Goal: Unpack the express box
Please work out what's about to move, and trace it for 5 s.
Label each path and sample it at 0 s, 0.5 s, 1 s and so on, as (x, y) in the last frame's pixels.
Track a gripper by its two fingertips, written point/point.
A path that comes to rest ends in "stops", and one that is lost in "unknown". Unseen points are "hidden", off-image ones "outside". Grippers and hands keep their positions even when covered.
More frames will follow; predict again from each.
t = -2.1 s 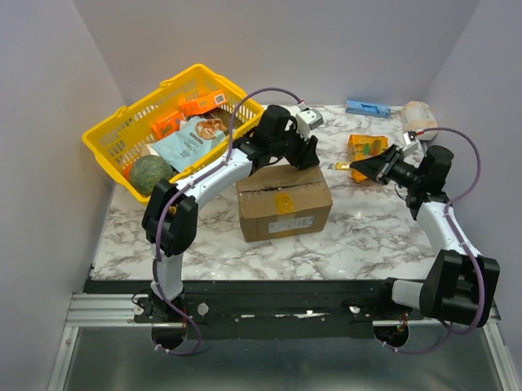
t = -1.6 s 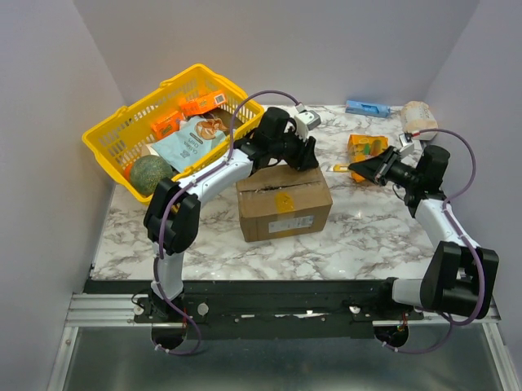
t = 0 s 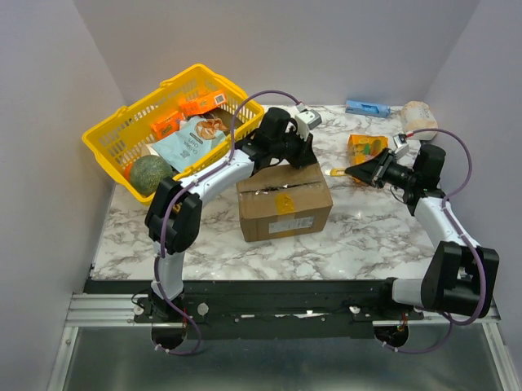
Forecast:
brown cardboard box: (285, 201) (284, 201) (279, 207) (279, 207) (287, 204) (299, 198) (299, 196) (299, 195) (299, 195) (299, 193) (300, 189)
yellow utility knife: (349, 171) (349, 173) (347, 183) (351, 171) (355, 160) (358, 152) (362, 146) (352, 152) (353, 152) (356, 153) (360, 155)
robot's left gripper: (316, 160)/(316, 160) (317, 160)/(317, 160) (309, 165)/(309, 165) (307, 148)/(307, 149) (307, 208)/(307, 211) (324, 185)/(324, 186) (314, 190)/(314, 190) (316, 190)/(316, 190) (315, 190)/(315, 190) (315, 190)/(315, 190) (313, 186)/(313, 186)
robot's right gripper: (347, 170)/(348, 172) (347, 172)/(348, 173) (346, 182)/(347, 183) (348, 173)/(349, 175) (351, 154)/(352, 155) (354, 153)/(356, 154) (360, 143)/(361, 144) (350, 150)/(352, 151) (350, 151)/(351, 152) (351, 153)/(353, 153) (357, 154)/(358, 155)

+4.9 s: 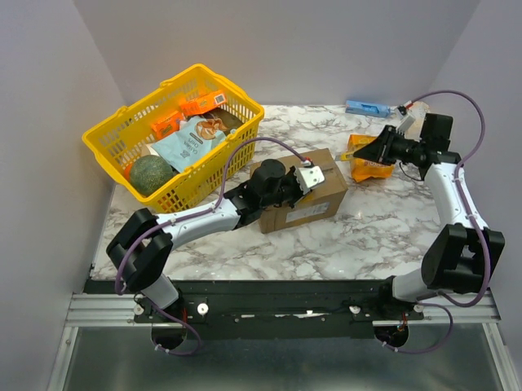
brown cardboard box: (299, 191) (301, 186) (303, 183) (304, 180) (304, 180) (304, 180) (304, 180) (303, 180) (300, 181) (295, 190) (289, 194)
yellow utility knife: (359, 154) (363, 160) (364, 167) (365, 174) (366, 178) (370, 178) (373, 178) (369, 185) (353, 199) (333, 161) (336, 145)
robot's left gripper: (313, 187)/(313, 187) (313, 183)/(313, 183) (314, 180)/(314, 180) (314, 178)/(314, 178) (314, 178)/(314, 178) (314, 177)/(314, 177) (315, 174)/(317, 177) (299, 118)/(308, 129) (298, 135)/(305, 142) (291, 178)/(295, 186) (298, 166)/(302, 178)
robot's right gripper: (356, 154)/(358, 155) (361, 160)/(363, 160) (361, 171)/(363, 172) (361, 177)/(363, 178) (361, 184)/(363, 185) (363, 195)/(365, 196) (374, 185)/(377, 185) (363, 194)/(365, 193) (348, 211)/(350, 208) (340, 158)/(342, 156) (329, 149)/(331, 148)

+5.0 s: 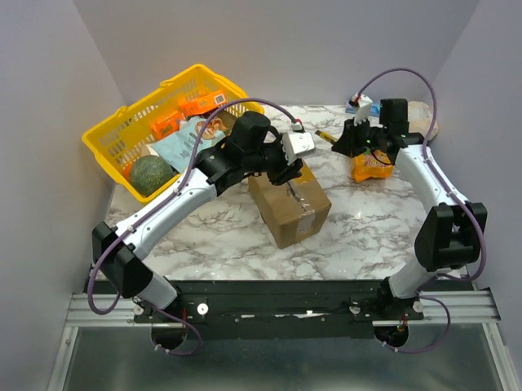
brown cardboard box: (289, 194) (289, 194) (301, 187) (308, 185) (308, 185) (303, 189) (303, 194) stops
yellow utility knife: (337, 144) (348, 169) (381, 171) (382, 179) (368, 172) (356, 163) (365, 154) (355, 147) (352, 156) (349, 152) (343, 127)
robot's left gripper: (298, 163)/(302, 175) (251, 203)/(251, 203) (302, 226)/(302, 226) (338, 164)/(340, 176) (269, 159)/(281, 167) (263, 176)/(274, 184) (278, 147)/(283, 161) (338, 137)/(339, 156) (344, 142)/(344, 159) (342, 156)/(342, 156) (335, 140)/(335, 140)
robot's right gripper: (332, 148)/(335, 147) (347, 174)/(350, 172) (376, 175)/(380, 175) (378, 187)/(382, 187) (365, 178)/(368, 178) (343, 167)/(347, 167) (362, 155)/(365, 154) (350, 151)/(352, 148) (347, 157)/(349, 153) (345, 160)/(351, 146) (358, 139)/(363, 122)

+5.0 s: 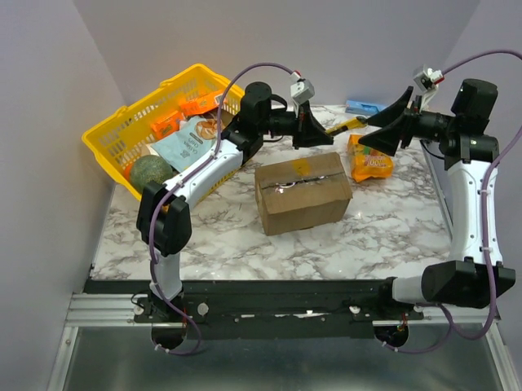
yellow utility knife: (343, 127) (348, 133) (349, 134) (351, 135) (365, 143) (371, 151) (367, 162) (365, 164) (365, 167) (366, 173) (366, 179)
robot's left gripper: (334, 140)/(334, 140) (344, 144)/(344, 144) (346, 144)/(346, 144) (346, 146)/(346, 146) (319, 131)/(326, 141) (320, 144)/(326, 152) (321, 151)/(326, 158) (320, 152)/(325, 158) (321, 154)/(323, 156) stops
robot's right gripper: (359, 139)/(364, 122) (348, 141)/(351, 127) (347, 139)/(348, 132) (345, 139)/(346, 136) (365, 140)/(368, 139) (372, 149)/(374, 149) (366, 162)/(368, 162) (365, 162)/(367, 162) (364, 165)/(366, 166) (364, 173)/(367, 173) (364, 181)/(367, 182)

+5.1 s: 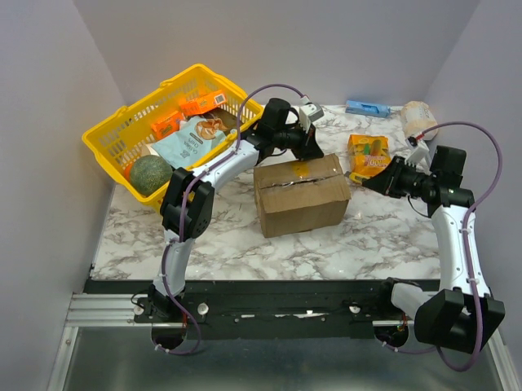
yellow utility knife: (366, 181) (367, 186) (368, 191) (372, 190) (377, 171) (364, 157) (361, 160) (358, 161) (356, 164) (354, 168) (353, 169)
robot's left gripper: (322, 155)/(322, 155) (322, 154)/(322, 154) (322, 154)/(322, 154) (321, 154)/(321, 154) (320, 146)/(324, 155) (346, 156)/(344, 172) (343, 160)/(342, 175) (347, 160)/(346, 176) (347, 160)/(347, 176) (345, 147)/(347, 165) (347, 157)/(348, 172)
robot's right gripper: (364, 183)/(366, 184) (364, 189)/(367, 189) (365, 195)/(367, 195) (370, 198)/(373, 198) (378, 179)/(381, 177) (356, 159)/(358, 155) (353, 163)/(355, 158) (351, 164)/(353, 160) (353, 164)/(355, 160) (350, 170)/(352, 166) (352, 171)/(353, 167)

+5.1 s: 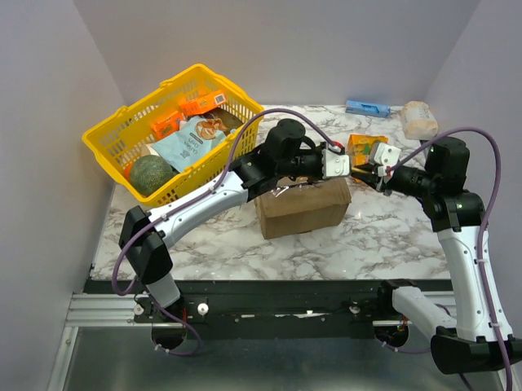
yellow utility knife: (352, 169) (343, 175) (302, 198) (262, 221) (222, 244) stops
robot's left gripper: (347, 167)/(347, 170) (336, 177)/(336, 177) (251, 197)/(251, 197) (215, 245)/(215, 245) (211, 236)/(215, 248) (267, 147)/(273, 165) (276, 152)/(280, 161) (267, 176)/(272, 185) (267, 193)/(272, 204) (272, 174)/(279, 186) (265, 185)/(274, 193)
robot's right gripper: (352, 172)/(353, 168) (345, 177)/(356, 153) (349, 157)/(366, 138) (342, 151)/(358, 138) (338, 166)/(353, 152) (344, 205)/(349, 196) (341, 215)/(346, 201) (338, 221)/(341, 214) (334, 176)/(344, 166) (316, 161)/(339, 147) (298, 185)/(320, 171)

